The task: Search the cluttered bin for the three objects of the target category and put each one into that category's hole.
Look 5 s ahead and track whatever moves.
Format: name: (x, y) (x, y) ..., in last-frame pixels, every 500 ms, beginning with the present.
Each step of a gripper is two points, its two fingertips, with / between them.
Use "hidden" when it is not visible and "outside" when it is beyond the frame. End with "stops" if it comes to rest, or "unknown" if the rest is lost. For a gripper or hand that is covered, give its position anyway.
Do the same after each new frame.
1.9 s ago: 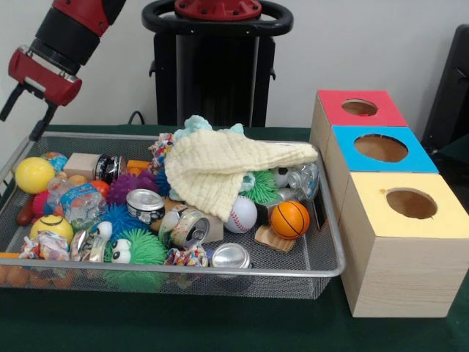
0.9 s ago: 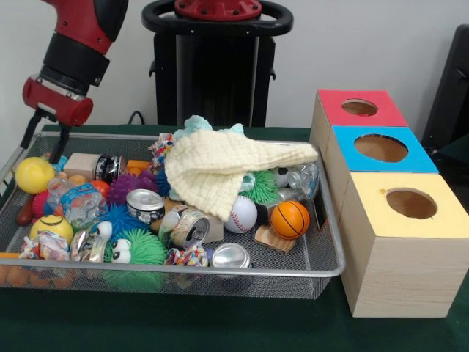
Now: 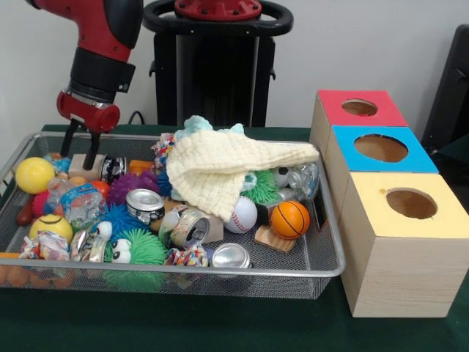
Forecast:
small brown plush bear: (72, 183) (72, 183) (72, 183) (71, 183) (69, 184) (68, 185) (67, 187) (65, 189) (64, 190) (64, 189) (67, 184)
yellow tennis ball: (34, 175) (34, 175) (34, 175) (34, 175) (33, 177) (33, 177) (32, 178) (26, 184) (23, 186) stops
gripper: (83, 164)/(65, 156) (89, 170)/(70, 162) (104, 176)/(83, 169) (91, 174)/(70, 166) (74, 177)/(53, 169) (72, 180)/(50, 172) (71, 183)/(49, 176) (65, 197)/(43, 192) (55, 194)/(55, 194) (57, 194)/(57, 194) (61, 185)/(61, 185)

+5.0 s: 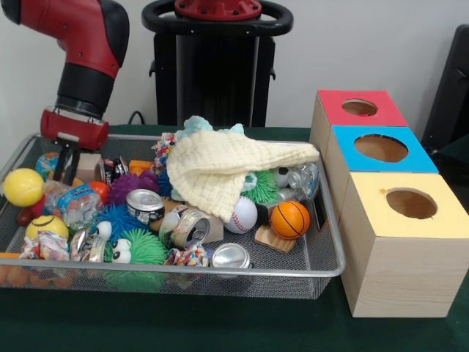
yellow tennis ball: (23, 187) (22, 224) stops
gripper: (58, 181)/(58, 181) (39, 172)/(39, 172) (12, 156)/(12, 156) (35, 158)/(10, 149) (98, 175)/(70, 166) (113, 186)/(87, 179) (86, 182)/(63, 175) (70, 177)/(48, 169) (78, 183)/(56, 176) (101, 197)/(80, 191) (105, 201)/(85, 194)

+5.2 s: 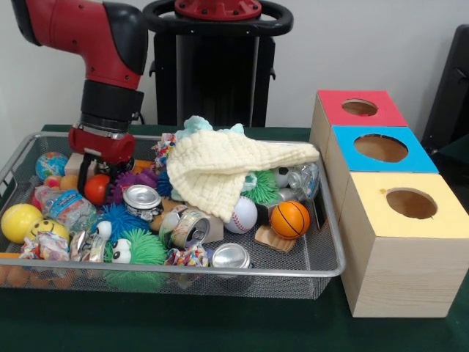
small brown plush bear: (65, 185) (57, 179) (54, 175) (54, 174) (54, 174) (54, 176) (54, 175) (54, 174) (54, 175) (54, 178) (54, 183)
gripper: (103, 199)/(83, 193) (90, 189)/(69, 183) (66, 174)/(45, 166) (61, 171)/(39, 163) (71, 175)/(49, 167) (83, 179)/(62, 172) (77, 173)/(55, 166) (63, 163)/(41, 155) (56, 156)/(34, 148) (49, 170)/(27, 162) (53, 179)/(31, 171)

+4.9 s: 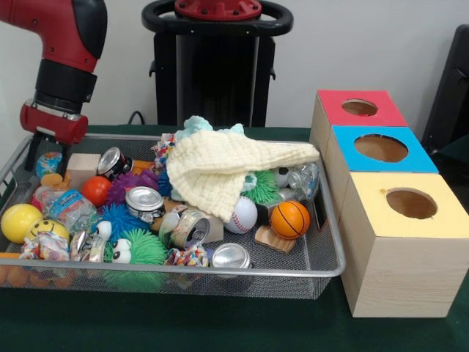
small brown plush bear: (54, 183) (54, 184) (57, 187) (59, 194) (57, 196) (58, 195) (53, 182) (40, 158) (50, 153) (99, 148) (160, 108)
gripper: (52, 178)/(30, 171) (54, 178)/(31, 172) (58, 185)/(35, 181) (75, 203)/(53, 201) (63, 206)/(59, 206) (67, 206)/(64, 206) (63, 182)/(62, 182) (45, 153)/(45, 153) (44, 146)/(44, 146) (100, 148)/(100, 148) (167, 109)/(167, 109)

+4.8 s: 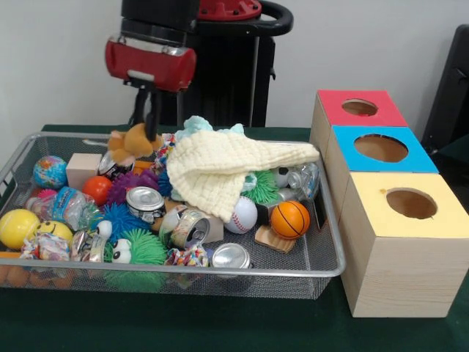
small brown plush bear: (134, 144) (187, 72) (221, 35) (237, 62) (259, 76) (289, 70) (313, 58) (320, 68) (335, 92) (352, 113) (368, 113)
gripper: (133, 141)/(133, 141) (192, 63)/(192, 63) (222, 28)/(222, 28) (247, 50)/(247, 50) (256, 73)/(256, 73) (299, 65)/(299, 65) (319, 51)/(319, 51) (325, 60)/(325, 60) (341, 92)/(341, 92) (357, 111)/(357, 111) (373, 112)/(373, 112)

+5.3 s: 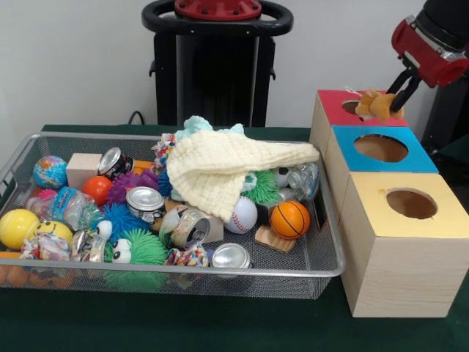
small brown plush bear: (379, 106) (367, 95) (345, 105) (336, 110) (337, 110) (338, 110) (339, 109) (347, 104) (355, 99) (363, 101) (363, 103)
gripper: (383, 101)/(383, 101) (371, 89)/(371, 89) (344, 107)/(344, 107) (340, 114)/(340, 114) (341, 115)/(341, 115) (341, 114)/(341, 114) (344, 112)/(344, 112) (351, 104)/(351, 104) (359, 98)/(359, 98) (369, 101)/(369, 101) (366, 106)/(366, 106)

